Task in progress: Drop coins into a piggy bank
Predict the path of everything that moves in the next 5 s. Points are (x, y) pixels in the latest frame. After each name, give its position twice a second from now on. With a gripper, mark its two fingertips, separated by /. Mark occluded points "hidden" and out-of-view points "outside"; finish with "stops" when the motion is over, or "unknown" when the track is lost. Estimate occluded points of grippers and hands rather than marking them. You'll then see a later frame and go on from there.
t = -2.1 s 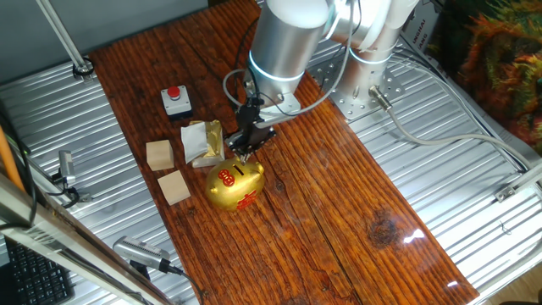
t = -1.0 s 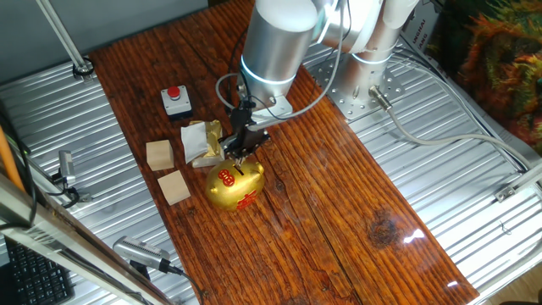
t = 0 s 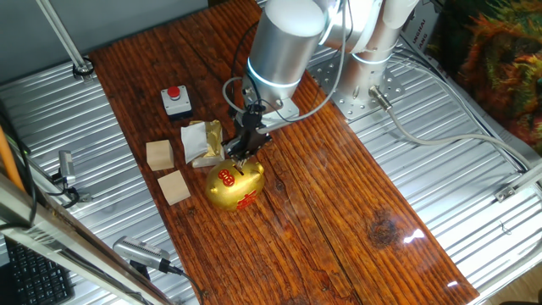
gripper: (239, 163)/(239, 163) (240, 162)/(240, 162) (240, 163)/(239, 163) (239, 163)/(239, 163) (240, 163)/(240, 163) (241, 164)/(240, 165) (240, 166)/(240, 166) (238, 167)/(238, 168) (240, 167)/(238, 167) (244, 166)/(231, 170) (247, 155)/(240, 157)

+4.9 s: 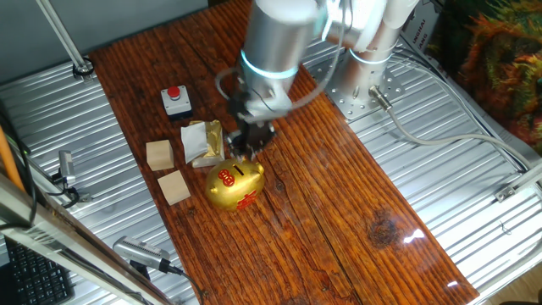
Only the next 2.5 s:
gripper: (248, 159)/(239, 161) (248, 138)/(240, 139) (250, 125)/(243, 125) (253, 118)/(246, 114) (253, 112)/(249, 106) (253, 111)/(250, 104)

